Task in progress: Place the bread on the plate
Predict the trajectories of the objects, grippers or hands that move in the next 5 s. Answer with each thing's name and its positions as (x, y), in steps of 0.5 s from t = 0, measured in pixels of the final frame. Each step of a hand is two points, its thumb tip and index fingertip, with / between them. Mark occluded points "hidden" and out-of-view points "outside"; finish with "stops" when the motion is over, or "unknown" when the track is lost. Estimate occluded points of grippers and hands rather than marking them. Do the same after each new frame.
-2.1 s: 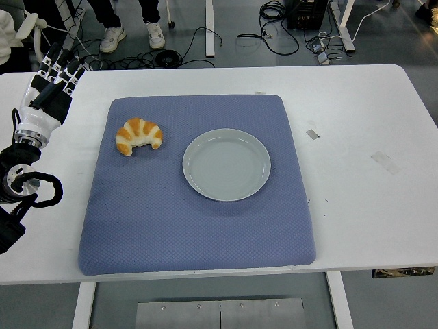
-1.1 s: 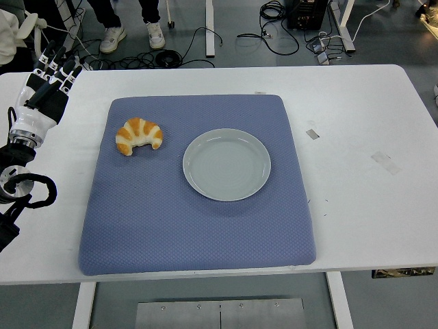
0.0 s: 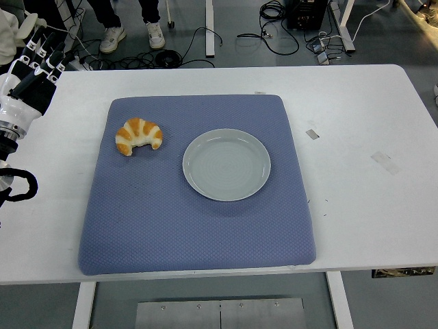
croissant: (139, 136) (139, 136) (139, 136) (139, 136) (139, 136) (139, 136) (139, 136) (140, 135) (147, 126) (167, 127) (192, 130)
left robot hand: (63, 43)/(42, 27) (79, 60)/(59, 27) (105, 98)/(90, 53) (118, 127)/(112, 75) (128, 139)/(126, 87) (135, 147)/(139, 101) (140, 147)/(146, 112) (141, 135)/(147, 120) (148, 126)/(154, 111) (168, 127)/(175, 114) (193, 130)/(201, 117)

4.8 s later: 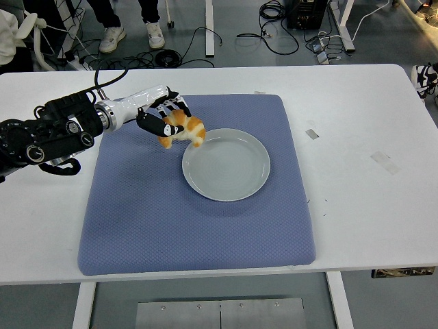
croissant: (182, 128) (207, 132) (228, 139) (229, 148) (229, 152) stops
left robot hand: (183, 128)/(190, 115) (209, 132)/(217, 121) (230, 139)/(238, 128) (232, 148)/(240, 137) (230, 154)/(242, 138) (227, 168)/(246, 119) (229, 163)/(248, 109) (233, 151)/(246, 96) (221, 123)/(225, 67) (197, 85)/(187, 31) (175, 62)/(155, 13)

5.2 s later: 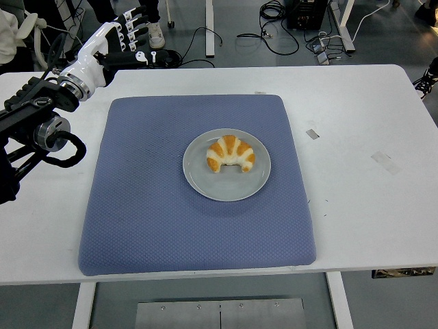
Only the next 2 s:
left robot hand: (168, 55)/(145, 8) (139, 46)/(113, 12) (120, 53)/(94, 29) (120, 65)/(96, 43) (120, 66)/(96, 44)

